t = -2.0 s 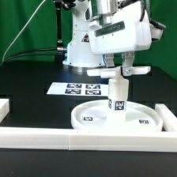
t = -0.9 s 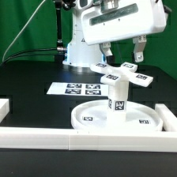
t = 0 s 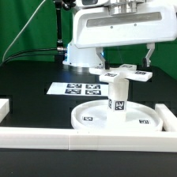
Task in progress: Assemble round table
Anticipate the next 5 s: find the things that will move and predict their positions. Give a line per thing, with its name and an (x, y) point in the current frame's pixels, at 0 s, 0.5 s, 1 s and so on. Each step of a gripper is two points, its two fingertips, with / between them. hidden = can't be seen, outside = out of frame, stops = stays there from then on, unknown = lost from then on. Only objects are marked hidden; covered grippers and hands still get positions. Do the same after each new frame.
gripper: (110, 69)/(142, 67) (111, 70)/(143, 67) (110, 70)/(141, 67) (110, 70)/(141, 67) (103, 75)/(134, 73) (105, 76)/(131, 74) (108, 76)/(129, 74) (108, 76)/(130, 74) (110, 75)/(130, 75) (111, 75)/(126, 75) (114, 75)/(122, 75)

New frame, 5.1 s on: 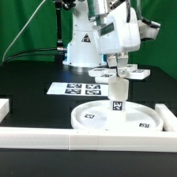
white cylindrical table leg: (118, 97) (118, 97) (118, 97) (117, 96) (115, 96) stops
gripper: (115, 75)/(122, 76) (120, 75)/(118, 76) (122, 74)/(114, 76) (123, 73)/(109, 75) (125, 73)/(107, 75) (130, 60)/(107, 61) (129, 66)/(117, 66) (128, 69)/(129, 68) (123, 63)/(134, 60) (119, 61)/(138, 55) (117, 61)/(146, 55)

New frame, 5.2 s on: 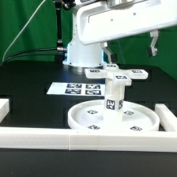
gripper: (117, 62)/(148, 56) (115, 62)/(147, 56) (115, 61)/(145, 57) (111, 61)/(135, 58) (101, 66)/(120, 62) (104, 67)/(123, 62) (104, 69)/(122, 63) (103, 73)/(122, 67) (106, 76)/(125, 69) (106, 76)/(120, 71) (106, 76)/(119, 71)

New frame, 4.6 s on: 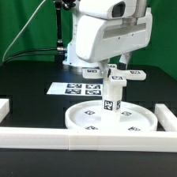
white cross-shaped table base: (114, 75) (114, 75) (115, 76) (118, 76) (121, 75) (121, 76) (121, 76) (122, 76) (120, 77) stops
white cylindrical table leg: (112, 97) (112, 97) (113, 98) (116, 98) (118, 97) stops
white round tabletop: (111, 118) (111, 118) (112, 118) (115, 118) (117, 118) stops
gripper: (107, 76)/(119, 71) (106, 76)/(120, 72) (104, 74)/(124, 74) (108, 73)/(129, 75) (111, 73)/(131, 75) (113, 72)/(130, 76) (115, 72)/(128, 76) (118, 73)/(124, 78) (121, 73)/(120, 78) (124, 74)/(117, 78) (125, 74)/(116, 78)

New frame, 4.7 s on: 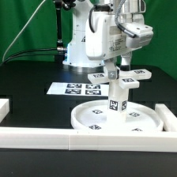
gripper: (124, 74)/(116, 78) (124, 71)/(115, 78) (120, 68)/(115, 75) (114, 67)/(123, 74) (107, 66)/(128, 71) (103, 67)/(131, 69) (101, 69)/(132, 68) (98, 70)/(130, 66) (97, 70)/(126, 66) (99, 71)/(123, 65) (105, 70)/(119, 65)

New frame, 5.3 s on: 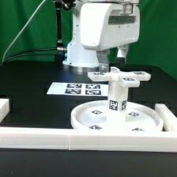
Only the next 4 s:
gripper: (107, 71)/(119, 66) (108, 71)/(121, 66) (109, 75)/(124, 70) (107, 76)/(122, 71) (108, 74)/(125, 69) (111, 68)/(128, 62) (108, 78)/(125, 72) (108, 81)/(125, 74) (106, 82)/(124, 76)

